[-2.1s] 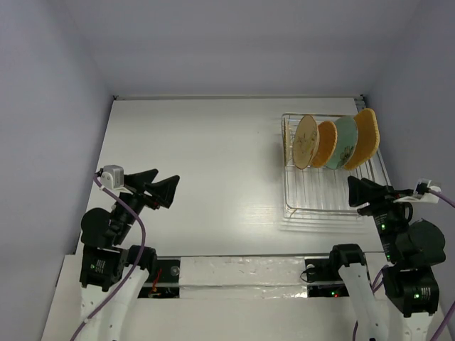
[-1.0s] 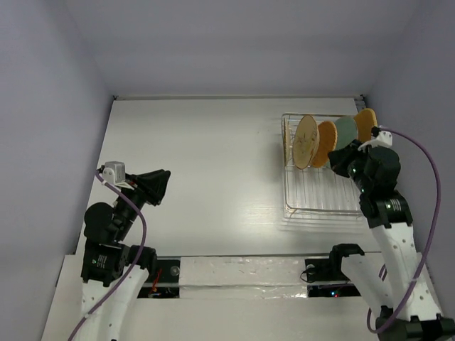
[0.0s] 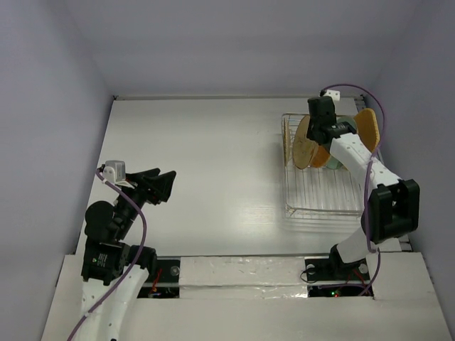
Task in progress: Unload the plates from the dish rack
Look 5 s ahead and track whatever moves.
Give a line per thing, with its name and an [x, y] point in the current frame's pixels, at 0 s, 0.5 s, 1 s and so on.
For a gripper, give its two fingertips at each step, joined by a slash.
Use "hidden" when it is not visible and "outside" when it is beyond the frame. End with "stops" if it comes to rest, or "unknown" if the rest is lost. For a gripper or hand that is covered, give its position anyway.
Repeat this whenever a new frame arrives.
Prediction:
cream plate with bird pattern: [306, 141] [308, 141] [315, 121] [249, 130] [181, 156] [172, 153] [176, 158] stops
yellow woven plate with green rim: [287, 141] [287, 141] [287, 141] [287, 141] [287, 141] [287, 141] [287, 141] hidden hidden [287, 140] [290, 131]
right gripper: [307, 136]/[316, 140] [304, 133]/[310, 135] [319, 126]/[323, 127] [264, 126]/[266, 123] [194, 149]/[196, 146] [187, 150]/[186, 147] [195, 157]/[181, 153] [227, 146]/[221, 138] [263, 141]/[268, 134] [280, 143]/[290, 144] [287, 137]/[292, 137]

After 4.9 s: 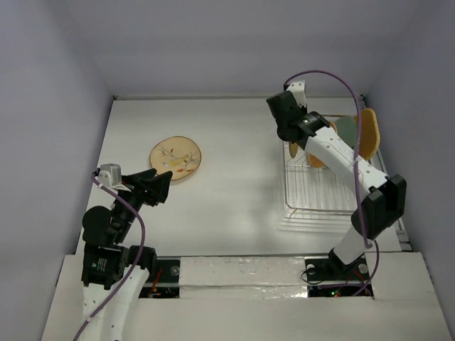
yellow woven plate with green rim: [293, 132] [272, 125] [253, 157] [234, 189] [232, 193] stops
round orange wicker plate: [322, 143] [322, 143] [322, 143] [322, 143] [322, 143] [322, 143] [322, 143] [325, 143] [315, 144] [255, 146] [228, 178]
right gripper: [287, 139]/[293, 139] [287, 126]/[289, 122] [270, 155]/[271, 151] [253, 185]/[253, 181] [258, 191]/[255, 185] [312, 157]/[320, 161] [321, 149]/[331, 155] [327, 146]/[332, 150] [319, 146]/[321, 147] [272, 146]/[271, 144] [244, 174]/[242, 171]

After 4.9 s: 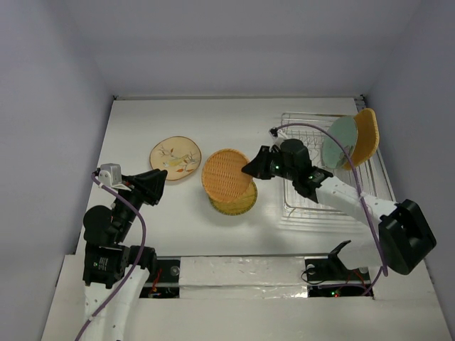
round orange wicker plate: [227, 175] [230, 186] [232, 192] stops
green plate with flower: [339, 142] [339, 142] [339, 142] [339, 142] [339, 142] [339, 142] [339, 142] [341, 142] [349, 127] [270, 122] [196, 137]
right gripper: [243, 171]/[242, 168] [245, 182]/[243, 180] [253, 188]/[244, 184] [260, 187]/[247, 182] [291, 166]/[291, 167] [326, 145]/[340, 153] [336, 149]/[345, 152] [337, 149]/[343, 151] [345, 143]/[349, 145] [280, 135]/[282, 133] [213, 146]/[213, 143]

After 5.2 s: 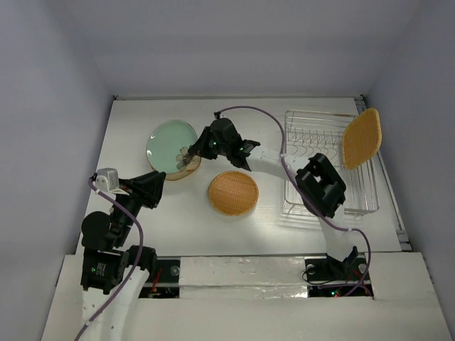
green plate with flower: [172, 146] [169, 148] [173, 158] stops
square orange wicker plate: [362, 139] [362, 139] [362, 139] [362, 139] [362, 139] [362, 139] [362, 139] [362, 139] [365, 140] [364, 125] [319, 126]
right gripper: [190, 153]/[188, 150] [187, 157]/[185, 154] [188, 166]/[186, 163] [196, 166]/[180, 159] [203, 170]/[192, 169] [277, 143]/[278, 132] [363, 138]/[373, 144] [364, 143]/[372, 146] [366, 142]/[370, 144] [363, 136]/[367, 135] [330, 145]/[332, 141]

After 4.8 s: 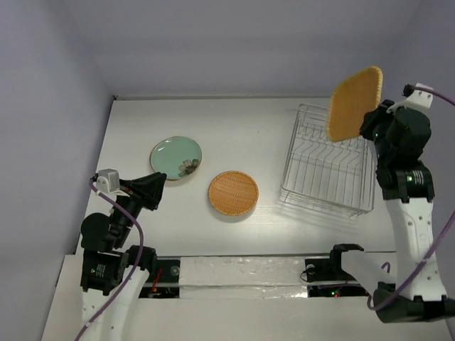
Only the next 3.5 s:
square orange wicker plate: [355, 104] [246, 171] [235, 184] [233, 187] [237, 188] stops
right gripper: [360, 133]/[363, 128] [270, 171]/[268, 168] [255, 179]/[253, 176] [251, 181]/[250, 178] [265, 183]/[251, 181] [269, 186]/[252, 181] [280, 171]/[275, 167] [329, 167]/[339, 162]

